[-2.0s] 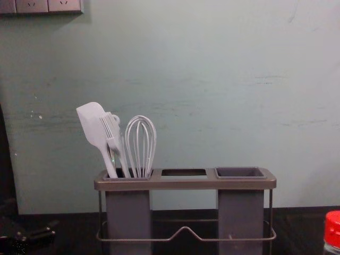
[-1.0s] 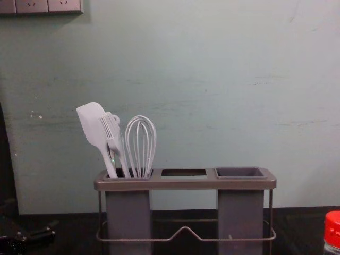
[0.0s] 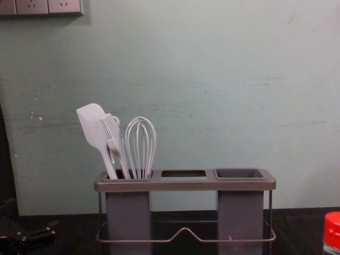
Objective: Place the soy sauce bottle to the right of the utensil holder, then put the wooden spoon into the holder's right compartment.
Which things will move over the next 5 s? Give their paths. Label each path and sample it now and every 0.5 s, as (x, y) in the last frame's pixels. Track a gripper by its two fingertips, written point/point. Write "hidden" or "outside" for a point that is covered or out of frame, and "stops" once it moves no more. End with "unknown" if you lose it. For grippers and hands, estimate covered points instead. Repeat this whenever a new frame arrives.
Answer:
soy sauce bottle with red cap: (334, 244) (334, 244) (334, 244) (334, 244) (334, 244) (334, 244) (334, 244) (338, 242) hidden (336, 210) (317, 209)
right gripper: outside outside outside (312, 247)/(335, 214) (313, 244)/(334, 213) (315, 240)/(334, 212) (320, 231)/(334, 210) (338, 193)/(339, 186) outside (326, 158)/(339, 151) (303, 158)/(319, 153)

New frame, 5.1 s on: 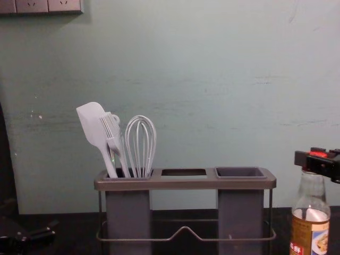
soy sauce bottle with red cap: (312, 208) (297, 206) (289, 214) stops
right gripper: (297, 158)/(313, 153) (284, 157)/(300, 154) (278, 157)/(300, 154) (285, 141)/(319, 136) (295, 164)/(331, 152) (294, 216)/(328, 193) (291, 254)/(319, 253) outside outside outside outside

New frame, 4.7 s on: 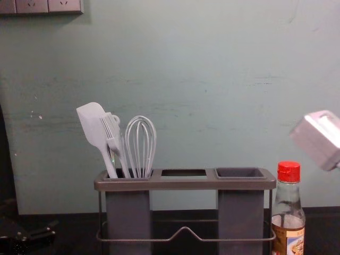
wooden spoon: hidden hidden hidden hidden hidden hidden hidden hidden (277, 244) (275, 218) (271, 175)
right gripper: outside outside outside outside outside outside outside outside (226, 223)/(266, 196) (221, 188)/(261, 164) (214, 129)/(252, 113)

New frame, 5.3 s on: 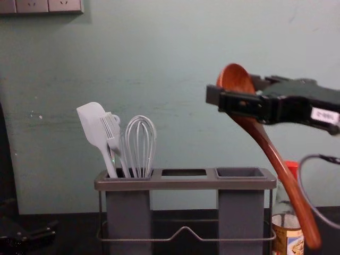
wooden spoon: (268, 149) (249, 126) (231, 104) (222, 92) (222, 106) (226, 137) (229, 156) (231, 163) (228, 170) (225, 177) (225, 177)
right gripper: (209, 94)/(248, 82) (196, 79)/(232, 66) (182, 64)/(217, 50) (178, 52)/(214, 39) (181, 67)/(217, 53) (186, 98)/(221, 84) (189, 117)/(224, 102) (192, 123)/(227, 108) (193, 120)/(232, 104) (194, 117)/(236, 100) (223, 140)/(268, 125)

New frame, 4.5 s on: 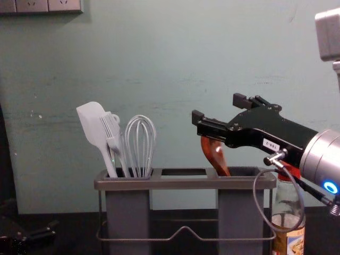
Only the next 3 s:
right gripper: (194, 117)/(236, 100) (223, 140)/(268, 125) (251, 162)/(300, 149) (311, 206)/(339, 195) (330, 211)/(339, 199) (319, 214)/(339, 199) (308, 216)/(339, 199)

